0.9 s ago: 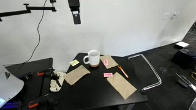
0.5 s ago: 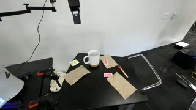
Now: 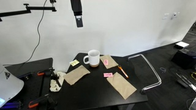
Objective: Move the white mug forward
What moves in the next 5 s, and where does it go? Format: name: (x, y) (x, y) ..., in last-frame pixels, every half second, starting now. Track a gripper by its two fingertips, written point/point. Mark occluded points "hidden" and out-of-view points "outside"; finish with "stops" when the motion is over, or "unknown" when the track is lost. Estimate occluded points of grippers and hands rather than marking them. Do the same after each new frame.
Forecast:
gripper: (81, 27)/(80, 25) (87, 35)/(84, 30) (93, 45)/(90, 39) (97, 50)/(93, 44) (97, 53)/(93, 46) (97, 55)/(93, 49) (95, 59)/(92, 52) (94, 61)/(91, 54) (94, 62)/(91, 55) (94, 63)/(91, 58) (94, 61)/(93, 60)

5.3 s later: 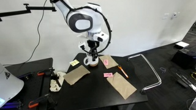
white mug with cork base: (92, 58) (91, 58) (93, 59) (97, 64) (99, 73) (100, 79) (100, 80) (100, 81) stops
gripper: (94, 61)/(94, 60) (93, 60)/(93, 59) (95, 61)/(95, 60) (98, 68)/(98, 67) (99, 77)/(99, 76) (99, 83)/(100, 82) (99, 85)/(100, 84) (99, 87)/(100, 82) (98, 88)/(102, 77) (98, 87)/(104, 76) (97, 77)/(103, 66)

